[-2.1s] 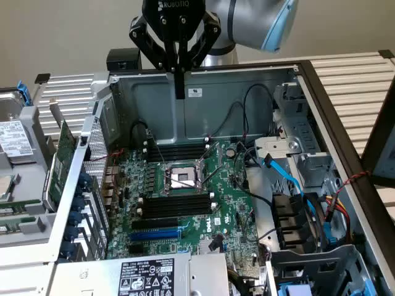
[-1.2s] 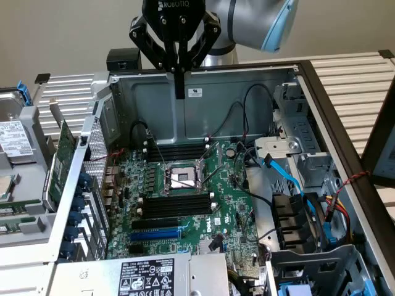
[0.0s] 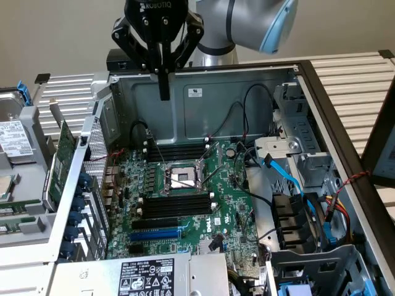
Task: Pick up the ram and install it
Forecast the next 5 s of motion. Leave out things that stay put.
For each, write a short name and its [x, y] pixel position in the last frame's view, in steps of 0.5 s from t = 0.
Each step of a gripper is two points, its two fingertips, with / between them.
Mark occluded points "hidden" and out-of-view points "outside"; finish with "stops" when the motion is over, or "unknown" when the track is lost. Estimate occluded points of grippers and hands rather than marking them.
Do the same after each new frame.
black Robotiq gripper: [163, 101]/[168, 101] [147, 102]/[152, 102] [132, 103]/[137, 103] [117, 105]/[122, 105] [102, 107]/[107, 106] [87, 108]/[92, 108] [72, 110]/[77, 109] [57, 112]/[62, 111] outside outside outside

